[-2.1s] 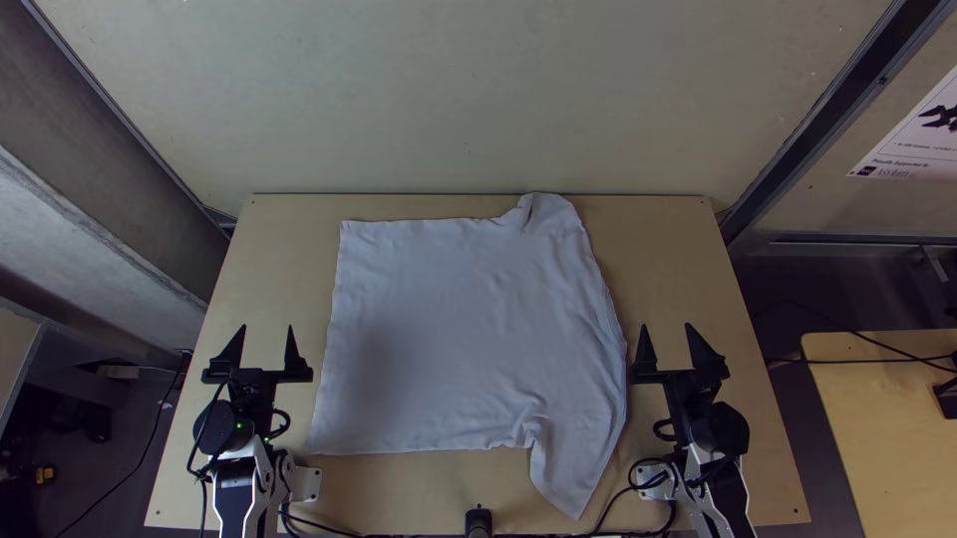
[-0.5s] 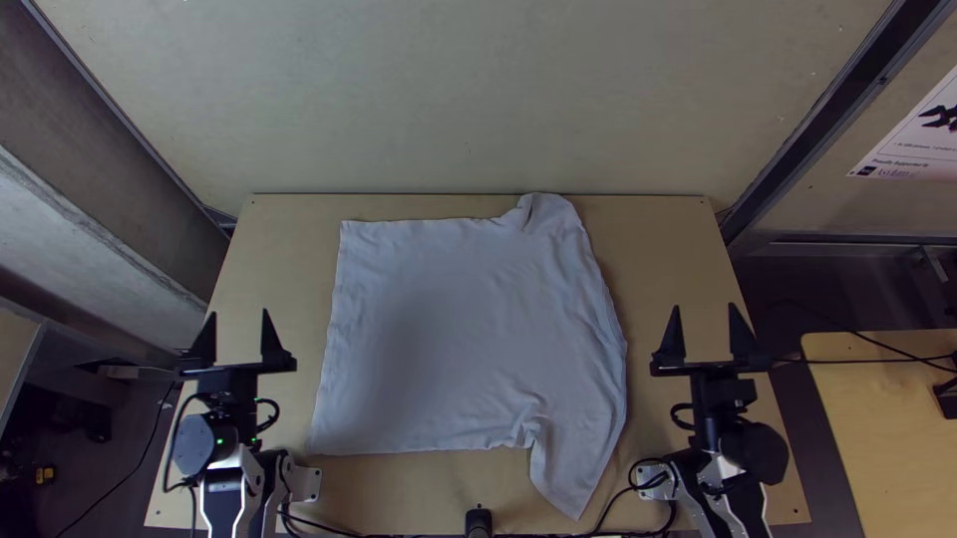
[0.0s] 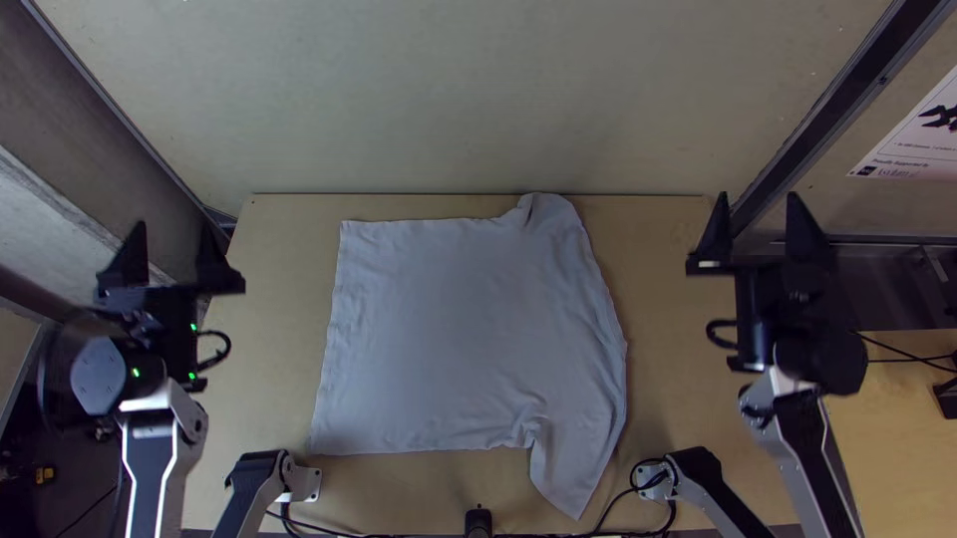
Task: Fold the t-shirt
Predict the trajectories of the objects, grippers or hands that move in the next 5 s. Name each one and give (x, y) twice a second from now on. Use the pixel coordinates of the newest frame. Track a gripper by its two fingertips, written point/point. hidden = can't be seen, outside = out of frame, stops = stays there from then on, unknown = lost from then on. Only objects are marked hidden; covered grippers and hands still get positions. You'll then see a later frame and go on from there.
robot's left gripper: (155, 213)/(224, 209) (199, 135)/(259, 136) (261, 156)/(307, 154) (292, 197)/(331, 197) (311, 221)/(347, 220) (322, 224)/(357, 225) (328, 225)/(363, 228) (322, 222)/(358, 224) (319, 215)/(356, 216) (320, 210)/(356, 208) (307, 214)/(346, 210)
robot's right gripper: (716, 187)/(789, 187) (666, 102)/(731, 96) (613, 128)/(661, 124) (579, 178)/(619, 174) (575, 174)/(613, 174) (572, 183)/(609, 184) (559, 193)/(594, 195) (543, 208)/(575, 211) (557, 190)/(590, 194) (571, 185)/(606, 191) (583, 209)/(620, 213)

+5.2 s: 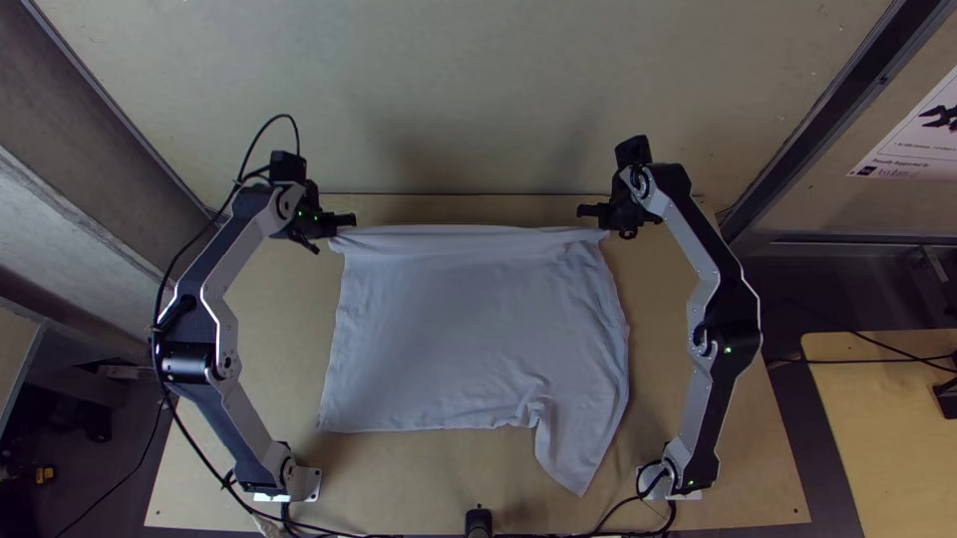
robot's left gripper: (308, 232)/(347, 228) (311, 268)/(350, 264) (311, 289)/(349, 285) (304, 273)/(345, 269) (294, 345)/(337, 350) (289, 403)/(329, 420) (296, 411)/(335, 430) (304, 401)/(341, 422) (302, 397)/(340, 416) (302, 397)/(341, 415) (300, 373)/(335, 384)
robot's right gripper: (586, 224)/(624, 227) (591, 263)/(631, 265) (597, 298)/(635, 299) (621, 292)/(664, 294) (625, 325)/(671, 324) (616, 349)/(662, 345) (618, 359)/(663, 355) (608, 408)/(652, 407) (590, 438)/(633, 436) (576, 438)/(618, 436) (597, 393)/(638, 401)

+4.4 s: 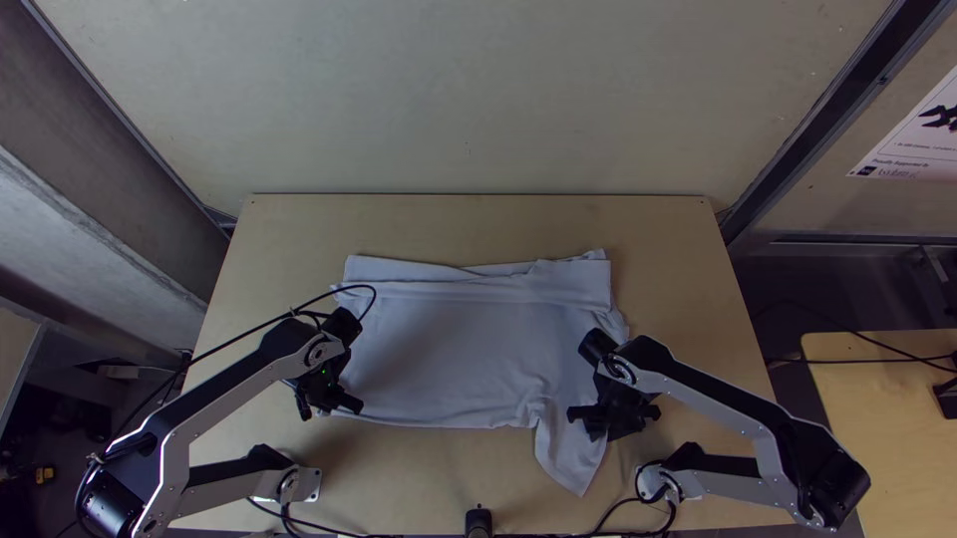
light grey t-shirt: (483, 351) (484, 335) (484, 319) (482, 308) (480, 299) (480, 299) (480, 299) (482, 299) (476, 298) (416, 295) (357, 292)
robot's left gripper: (302, 397)/(341, 415) (300, 376)/(341, 391) (292, 340)/(335, 350) (320, 299)/(327, 301) (314, 264)/(351, 273) (320, 272)/(354, 270) (328, 288)/(354, 277) (360, 291)/(386, 282) (381, 293)/(413, 290) (330, 287)/(368, 289) (235, 261)/(277, 271)
robot's right gripper: (577, 440)/(618, 437) (588, 400)/(629, 406) (608, 345)/(650, 354) (602, 293)/(642, 303) (594, 266)/(631, 275) (625, 226)/(662, 239) (650, 199)/(690, 216) (640, 202)/(680, 218) (638, 224)/(679, 240) (636, 249)/(676, 264) (635, 259)/(675, 275)

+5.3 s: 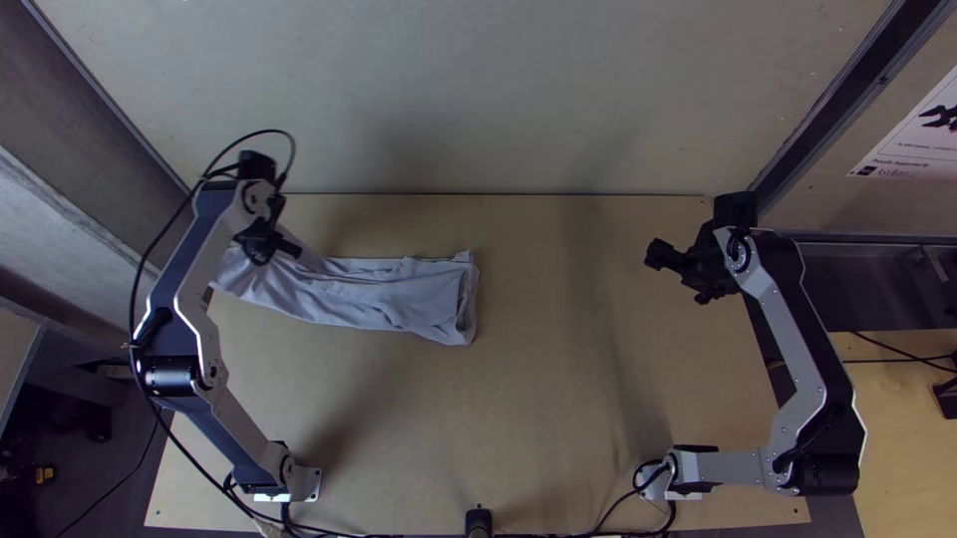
light grey t-shirt: (351, 290) (380, 291) (407, 296) (415, 297) (423, 297) stops
robot's left gripper: (231, 235)/(274, 255) (294, 225)/(331, 254) (357, 241)/(388, 271) (427, 271)/(460, 293) (463, 271)/(502, 275) (384, 210)/(428, 209) (220, 171)/(273, 160) (141, 218)/(210, 211) (129, 293)/(203, 283) (189, 319)/(249, 311) (245, 334)/(294, 330)
robot's right gripper: (644, 260)/(682, 279) (653, 280)/(690, 301) (671, 297)/(706, 320) (662, 312)/(698, 333) (632, 322)/(668, 340) (654, 252)/(696, 265) (700, 171)/(757, 175) (740, 172)/(809, 173) (730, 272)/(801, 268) (693, 314)/(753, 314) (656, 325)/(706, 324)

